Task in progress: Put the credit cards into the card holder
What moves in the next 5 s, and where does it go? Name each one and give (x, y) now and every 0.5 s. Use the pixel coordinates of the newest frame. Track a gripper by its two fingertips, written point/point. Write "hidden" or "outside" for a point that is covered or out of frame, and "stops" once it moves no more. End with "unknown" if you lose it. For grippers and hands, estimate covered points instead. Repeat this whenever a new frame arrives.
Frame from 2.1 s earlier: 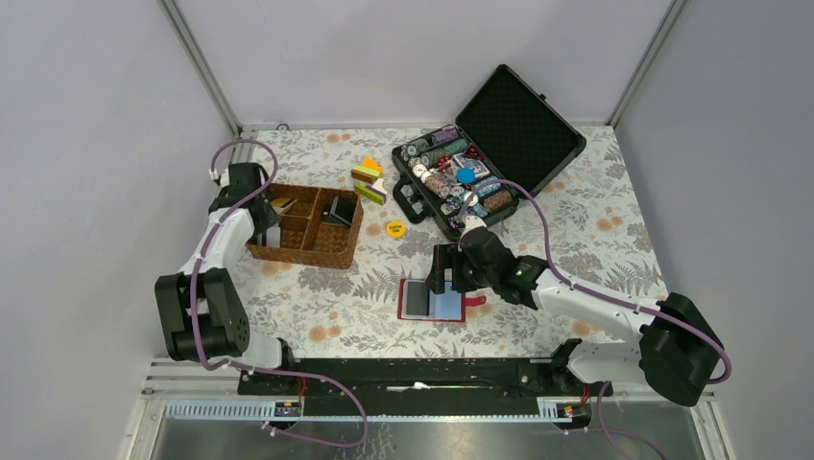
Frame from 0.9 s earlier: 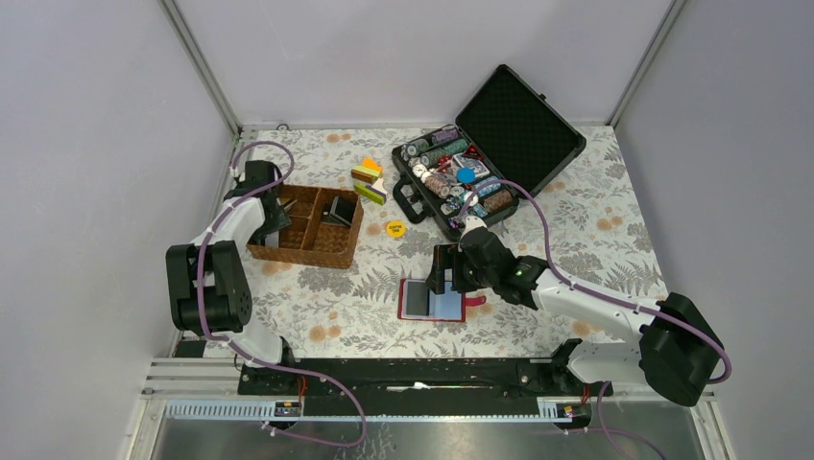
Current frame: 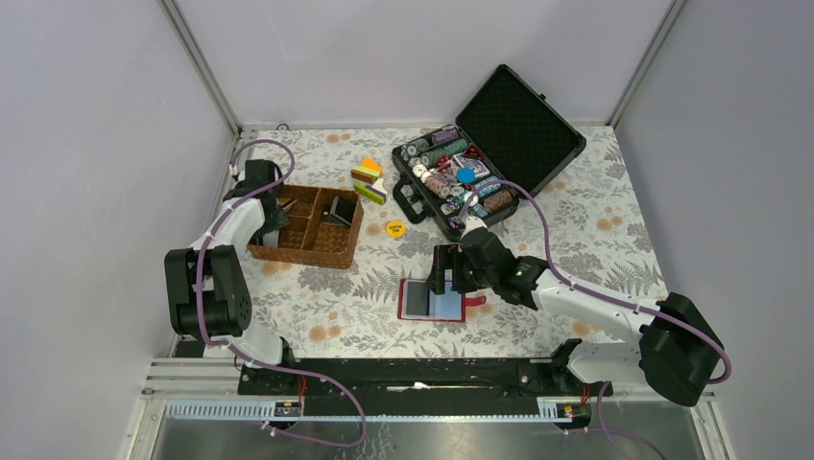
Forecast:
white credit card: (270, 233) (270, 233) (270, 233) (272, 233) (273, 232) (271, 230) (271, 227) hidden (394, 260) (409, 284) (413, 285)
robot's left gripper: (263, 233)/(275, 228) (259, 231)/(269, 227) (263, 233)/(284, 222) (270, 237)/(284, 230) (275, 233)/(282, 230) (268, 229)/(271, 228) (257, 226)/(259, 225) (250, 214)/(251, 214) (364, 230)/(365, 231) (399, 273)/(399, 274) (403, 271)/(408, 282)
robot's right gripper: (427, 283)/(455, 279) (428, 284)/(455, 280) (428, 284)/(455, 280) (428, 284)/(455, 280) (428, 284)/(455, 280) (428, 283)/(455, 280) (428, 283)/(455, 280) (427, 277)/(454, 272) (419, 267)/(440, 253) (417, 285)/(420, 273) (415, 280)/(415, 280)

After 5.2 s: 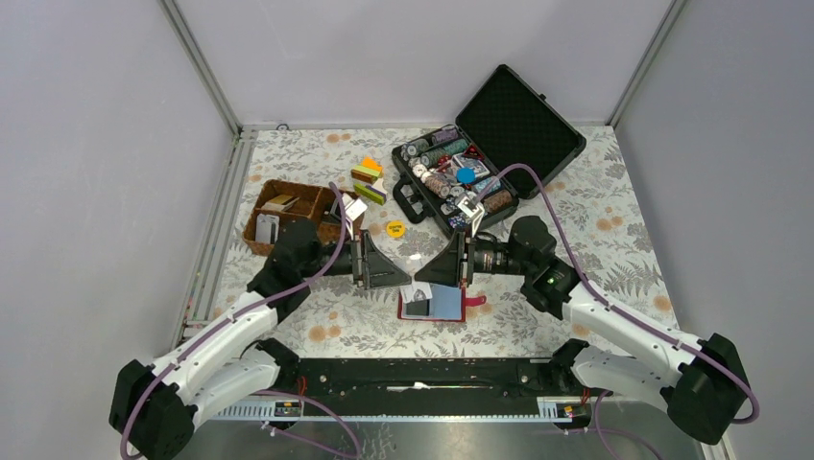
white credit card: (415, 285) (414, 279) (417, 299) (425, 301) (427, 300) (427, 300) (427, 300) (427, 299) (428, 298) (431, 300) (436, 299)
robot's left gripper: (408, 274)/(412, 278) (411, 270)/(411, 270) (421, 298)/(421, 298) (427, 302)/(428, 302) (430, 299)/(430, 299) (428, 299)/(429, 299) (428, 300)/(428, 300) (426, 295)/(427, 295) (427, 297)/(427, 296) (430, 299)/(431, 299) (437, 298)/(438, 298)
robot's right gripper: (415, 275)/(415, 275) (425, 262)/(442, 258) (463, 284)/(492, 285) (476, 295)/(490, 296) (482, 297)/(484, 298) stops

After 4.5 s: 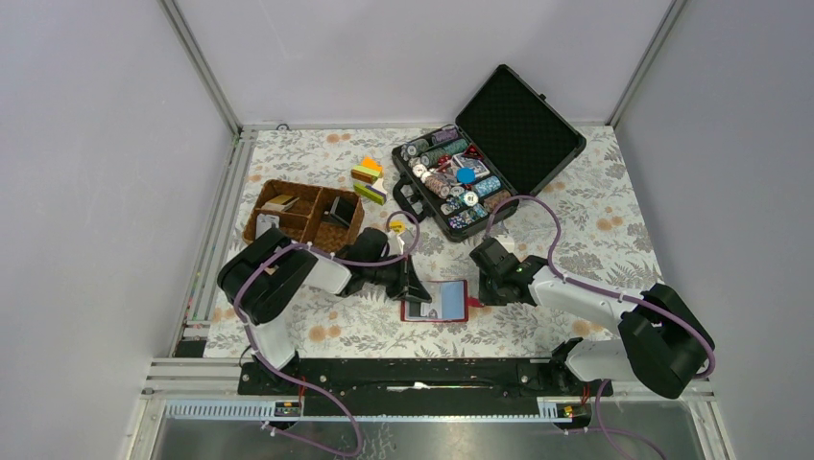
white credit card: (431, 300) (436, 299) (438, 300) (438, 300) (438, 299) (438, 299) (438, 300) (444, 300) (449, 299) stops
robot's left gripper: (431, 299)/(431, 299) (438, 299)/(438, 298) (438, 299)/(438, 299) (438, 299)/(438, 299) (438, 299)/(438, 299) (438, 298)/(439, 297) (425, 290)/(442, 286) (433, 299)/(447, 295) (441, 299)/(454, 294) (441, 289)/(456, 284) (403, 296)/(426, 291)
robot's right gripper: (484, 300)/(484, 300) (484, 300)/(484, 300) (476, 291)/(497, 292) (468, 301)/(480, 301) (467, 306)/(472, 306) (468, 305)/(468, 305) (468, 305)/(468, 305) (468, 305)/(468, 305) (469, 303)/(473, 303) (467, 297)/(482, 298) (459, 296)/(469, 296)

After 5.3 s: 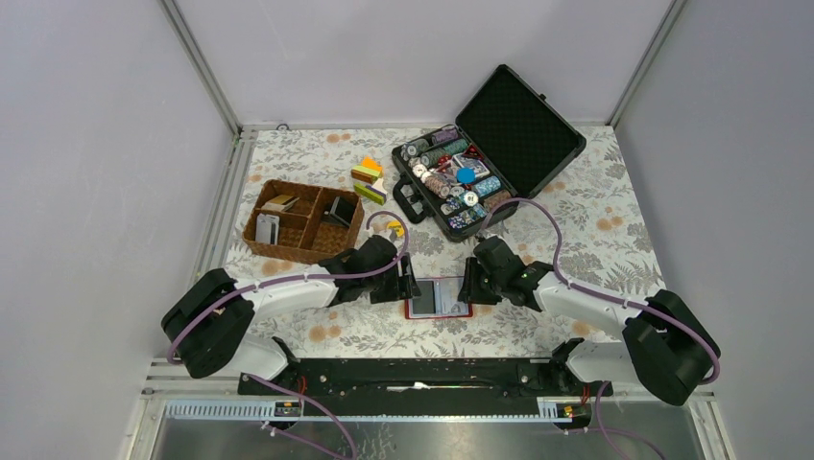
white credit card: (450, 297) (449, 297) (449, 295) (448, 292) (443, 288) (436, 289) (421, 293) stops
robot's left gripper: (399, 298)/(420, 294) (401, 299)/(417, 297) (404, 300)/(416, 298) (405, 301)/(415, 299) (408, 299)/(417, 298) (406, 299)/(417, 297) (404, 297)/(416, 295) (361, 257)/(390, 249) (326, 200)/(351, 191) (328, 209)/(351, 202) (336, 212)/(356, 204)
robot's right gripper: (459, 298)/(468, 298) (461, 300)/(468, 301) (459, 300)/(464, 300) (457, 295)/(460, 295) (439, 296)/(445, 296) (429, 299)/(448, 297) (427, 294)/(450, 292) (450, 272)/(482, 271) (453, 267)/(483, 265) (453, 274)/(483, 272) (453, 273)/(483, 272)

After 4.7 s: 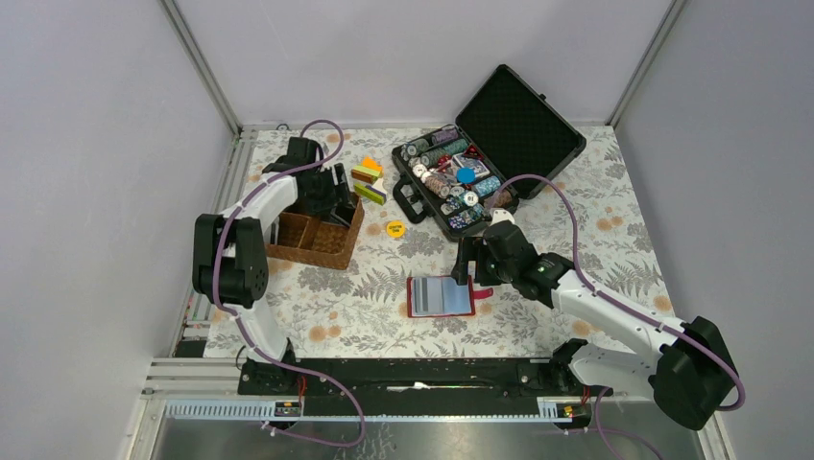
black credit card: (341, 211) (341, 211) (342, 212) (345, 213) (347, 215) (347, 209) (354, 211) (411, 280) (431, 288) (441, 287) (450, 291)
robot's left gripper: (332, 212)/(354, 205) (342, 211)/(359, 204) (354, 212)/(370, 207) (356, 210)/(372, 206) (357, 212)/(359, 212) (346, 202)/(347, 202) (349, 200)/(349, 200) (405, 276)/(405, 277) (419, 284)/(421, 287) (398, 298)/(421, 295) (406, 297)/(424, 291)
robot's right gripper: (453, 273)/(483, 271) (453, 274)/(482, 272) (453, 275)/(482, 274) (453, 275)/(482, 274) (453, 275)/(482, 275) (453, 275)/(482, 275) (451, 268)/(480, 264) (428, 285)/(443, 269) (428, 291)/(428, 291) (456, 293)/(456, 293) (455, 289)/(455, 289)

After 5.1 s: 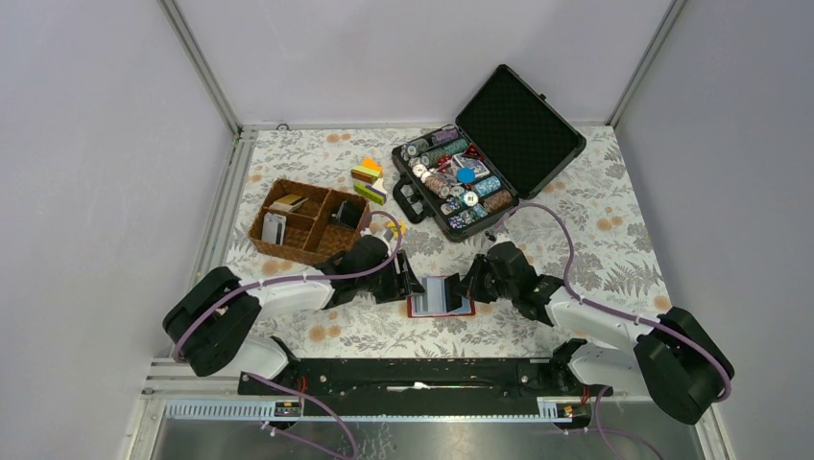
white credit card: (425, 296) (426, 296) (428, 296) (429, 295) (429, 295) (433, 295) (446, 295) (455, 295) (456, 296) (446, 296) (427, 296)
black credit card: (453, 292) (450, 292) (448, 293) (450, 294) (450, 294) (452, 294) (462, 294) (470, 295) (469, 296) (455, 296) (432, 296)
red card holder: (441, 296) (443, 296) (444, 296) (446, 296) (446, 296) (451, 296) (463, 296) (472, 296) (473, 297) (463, 297) (444, 296)
robot's left gripper: (406, 296)/(423, 291) (409, 295)/(422, 291) (412, 294)/(420, 291) (413, 293)/(421, 291) (414, 292)/(421, 290) (415, 292)/(421, 291) (417, 294)/(423, 292) (419, 295)/(425, 293) (425, 296)/(435, 293) (434, 295)/(439, 293) (416, 299)/(421, 297)
robot's right gripper: (455, 289)/(455, 289) (451, 290)/(451, 290) (450, 291)/(450, 291) (455, 292)/(455, 292) (454, 292)/(454, 292) (448, 292)/(448, 292) (451, 286)/(466, 291) (458, 290)/(482, 292) (462, 293)/(484, 294) (449, 295)/(464, 296) (430, 296)/(442, 295)

